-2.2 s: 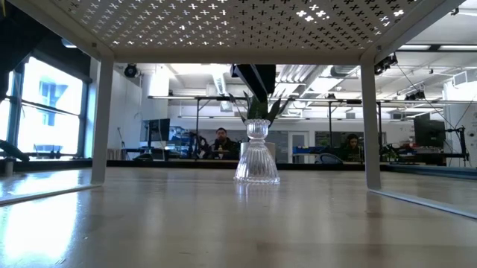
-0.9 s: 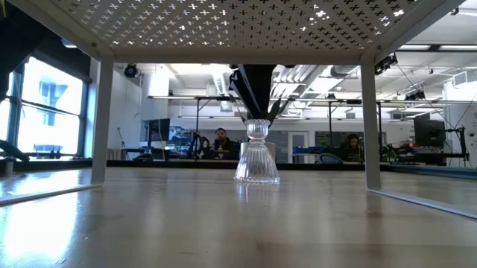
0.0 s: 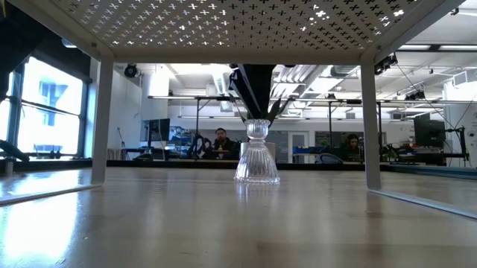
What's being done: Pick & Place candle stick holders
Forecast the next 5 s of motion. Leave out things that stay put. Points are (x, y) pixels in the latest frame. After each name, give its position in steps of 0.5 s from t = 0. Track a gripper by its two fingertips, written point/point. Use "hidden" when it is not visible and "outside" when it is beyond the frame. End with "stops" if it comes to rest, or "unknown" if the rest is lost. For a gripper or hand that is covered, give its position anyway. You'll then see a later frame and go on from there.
robot's left gripper: (266, 108)/(272, 100) (265, 108)/(271, 101) (263, 108)/(268, 101) (263, 108)/(268, 100) (264, 107)/(270, 98) (264, 105)/(273, 95) (289, 101)/(300, 89) (335, 82)/(347, 68) (352, 69)/(364, 52) (349, 72)/(361, 57) (309, 98)/(321, 89)

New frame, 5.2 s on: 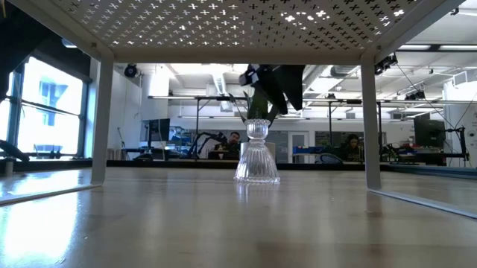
clear ribbed glass candlestick holder: (257, 153) (257, 153) (257, 153) (257, 153) (257, 153) (258, 153) (260, 153) (262, 153) (266, 153) (271, 153) (270, 153)
robot's left gripper: (292, 105)/(304, 100) (286, 112)/(298, 107) (283, 103)/(295, 100) (273, 100)/(285, 94) (267, 102)/(278, 96) (262, 114)/(274, 110) (269, 115)/(281, 110) (274, 115)/(287, 108) (282, 113)/(295, 105) stops

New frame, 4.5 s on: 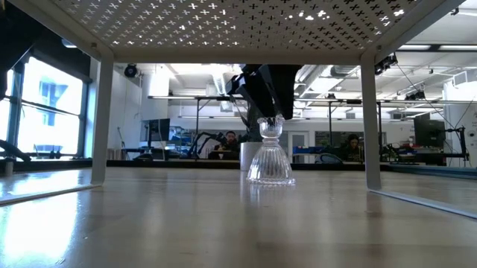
clear ribbed glass candlestick holder: (271, 153) (270, 153) (270, 153) (272, 152) (274, 146) (277, 140) (270, 110) hidden hidden hidden hidden
robot's left gripper: (281, 113)/(295, 105) (283, 111)/(296, 102) (281, 112)/(294, 104) (280, 114)/(293, 107) (275, 127)/(285, 121) (285, 125)/(286, 124) (273, 69)/(273, 68) (251, 14)/(252, 14) outside outside outside

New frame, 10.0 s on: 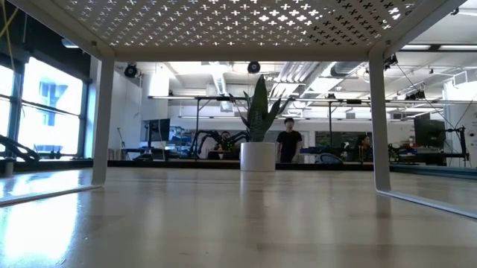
robot's right gripper: outside outside outside outside outside outside outside outside outside outside (463, 35)/(463, 35)

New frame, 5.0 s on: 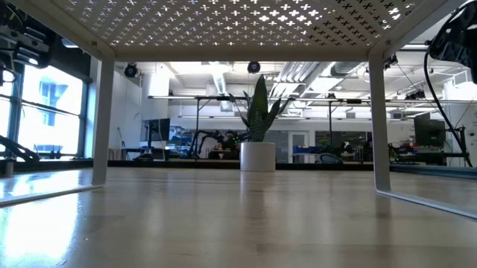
robot's left gripper: outside outside (46, 2)/(46, 2) (51, 4)/(51, 4) (50, 6)/(50, 6) (50, 6)/(50, 6) (45, 7)/(45, 7) (45, 9)/(45, 9) (57, 15)/(57, 15) stops
robot's right gripper: (463, 35)/(463, 35) (452, 64)/(452, 64) (421, 75)/(421, 75) (399, 87)/(399, 87) (391, 99)/(391, 99) (382, 134)/(382, 134) (369, 68)/(369, 68) (371, 73)/(370, 73) (376, 57)/(376, 57) (387, 45)/(387, 45) (398, 42)/(398, 42)

